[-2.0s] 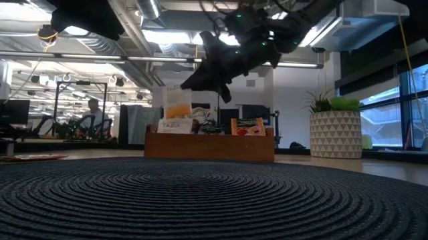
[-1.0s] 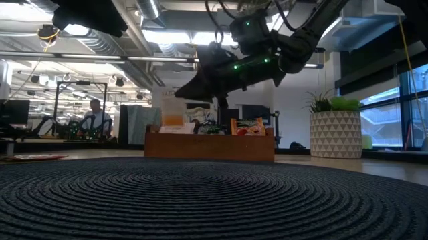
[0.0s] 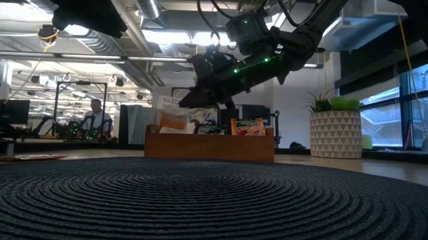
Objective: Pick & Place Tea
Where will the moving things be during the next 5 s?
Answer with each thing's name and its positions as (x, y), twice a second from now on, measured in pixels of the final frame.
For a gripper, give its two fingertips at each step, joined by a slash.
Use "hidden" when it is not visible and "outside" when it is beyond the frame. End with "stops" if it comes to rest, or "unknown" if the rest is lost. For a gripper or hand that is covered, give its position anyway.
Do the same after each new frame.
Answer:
white and orange Tazo tea packet: (173, 113) (171, 107) (175, 114) (175, 115) (172, 118) (171, 121) (174, 124) stops
robot's left gripper: (122, 36)/(127, 31) (120, 38)/(125, 32) (120, 38)/(125, 31) (102, 45)/(106, 36) (83, 46)/(85, 35) (83, 45)/(85, 35) (87, 45)/(85, 36) (88, 44)/(86, 35) (98, 44)/(96, 36) stops
robot's right gripper: (181, 105)/(181, 105) (177, 94)/(177, 94) (181, 100)/(181, 101) (180, 102)/(180, 102) (180, 103)/(181, 103) (181, 103)/(183, 104) (182, 107)/(184, 109) (183, 84)/(189, 92) (187, 79)/(191, 90) (181, 97)/(186, 106) (177, 110)/(182, 119)

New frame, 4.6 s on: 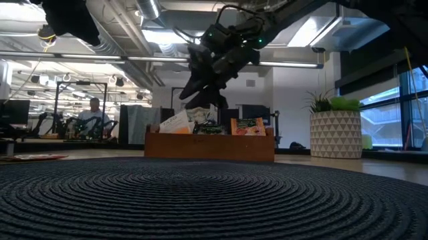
white and orange Tazo tea packet: (175, 125) (175, 125) (176, 118) (179, 91) (173, 100) (171, 116) (175, 127) (173, 125) (174, 130) stops
robot's left gripper: (99, 43)/(98, 35) (100, 43)/(99, 36) (99, 43)/(98, 36) (99, 43)/(98, 36) (98, 43)/(97, 35) (96, 42)/(95, 34) (96, 43)/(95, 34) (96, 43)/(94, 34) (91, 36)/(90, 26) (56, 58)/(56, 49) outside
robot's right gripper: (180, 98)/(186, 108) (173, 107)/(179, 116) (175, 111)/(175, 111) (182, 64)/(182, 64) (180, 82)/(180, 82) (181, 104)/(181, 104) (182, 110)/(183, 110) (179, 108)/(180, 109) (174, 83)/(177, 87) (161, 60)/(165, 67) (146, 48)/(151, 58)

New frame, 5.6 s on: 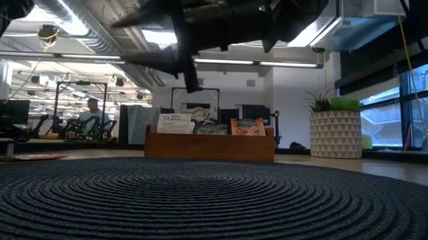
robot's right gripper: (113, 27)/(127, 58) (55, 13)/(81, 48) outside/(13, 85) outside outside outside outside outside outside outside (23, 79)/(35, 87)

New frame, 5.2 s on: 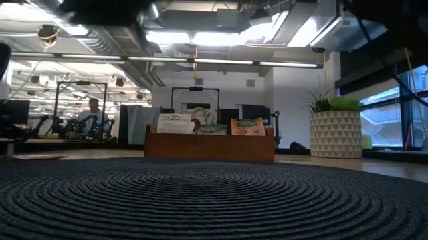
dark purple tea packet: hidden hidden hidden (171, 51) (191, 83) (211, 114) (212, 122) (209, 128) (208, 132) stops
robot's left gripper: outside (10, 54)/(10, 54) (107, 8)/(107, 8) (184, 42)/(184, 42) (204, 97)/(204, 97) (213, 111)/(213, 111) (209, 111)/(209, 111) (211, 111)/(210, 111) (191, 69)/(191, 65) (107, 76)/(109, 70) (34, 133)/(35, 132)
robot's right gripper: (59, 13)/(68, 24) (121, 43)/(126, 49) (157, 38)/(161, 46) (260, 53)/(263, 60) (275, 75)/(277, 80) (273, 77)/(274, 81) (274, 78)/(274, 81) (273, 78)/(273, 81) (260, 67)/(261, 71) (235, 44)/(238, 48) (198, 21)/(200, 29)

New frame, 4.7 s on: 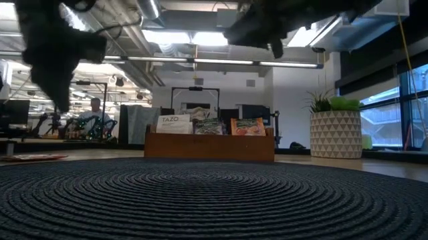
red-orange tea packet: (32, 157) (32, 157) (32, 157) (32, 158) (31, 159) (29, 160) (27, 161) (44, 161) (51, 161) (55, 161) (75, 152)
robot's left gripper: (67, 111)/(69, 108) (22, 144)/(22, 143) outside outside (12, 149)/(15, 149) outside outside (18, 166)/(16, 162) (36, 160)/(33, 155) (38, 160)/(33, 156) (45, 159)/(41, 154)
robot's right gripper: (224, 36)/(227, 41) (172, 20)/(174, 29) (122, 45)/(127, 54) (86, 59)/(103, 81) (83, 58)/(102, 81) (85, 62)/(104, 85) (80, 102)/(100, 124) (62, 118)/(83, 147) (79, 141)/(102, 166) (90, 151)/(111, 167) (95, 152)/(104, 160)

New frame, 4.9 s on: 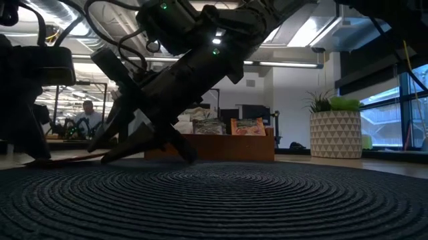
red-orange tea packet: (68, 159) (104, 122) (141, 84) (163, 61) hidden hidden hidden hidden hidden hidden (184, 21)
robot's left gripper: (48, 158)/(44, 153) (46, 158)/(41, 154) (70, 86)/(67, 74) (109, 25)/(109, 10) outside outside outside outside outside (160, 6)/(160, 5) (170, 21)/(170, 21)
robot's right gripper: (93, 151)/(105, 161) (96, 154)/(96, 155) (128, 91)/(128, 91) outside outside outside outside outside outside outside outside/(187, 1)

